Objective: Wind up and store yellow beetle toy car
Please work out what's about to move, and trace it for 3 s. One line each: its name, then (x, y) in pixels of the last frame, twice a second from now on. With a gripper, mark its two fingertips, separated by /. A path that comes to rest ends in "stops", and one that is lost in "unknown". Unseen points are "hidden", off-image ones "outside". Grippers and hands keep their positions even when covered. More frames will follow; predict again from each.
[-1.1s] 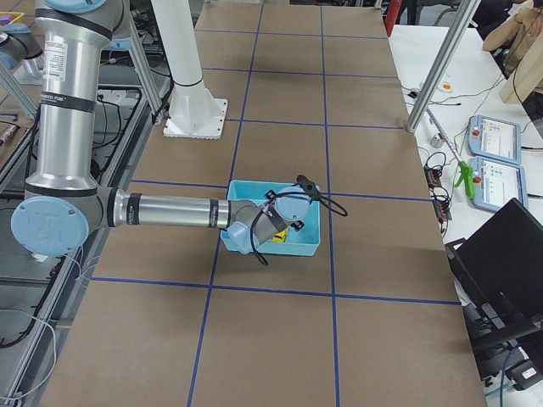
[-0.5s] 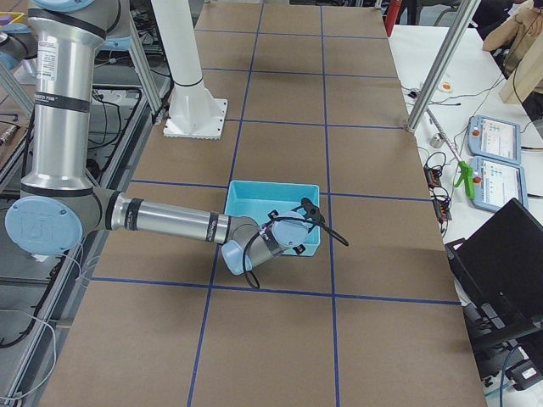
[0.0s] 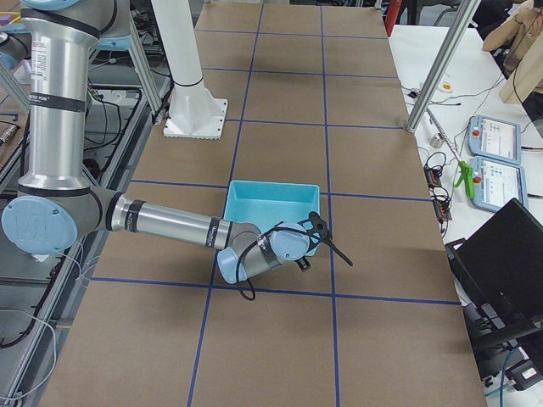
robot's right gripper: (291, 250)/(303, 277) (293, 293)/(298, 326) (297, 303)/(298, 337) (298, 302)/(300, 337) stops

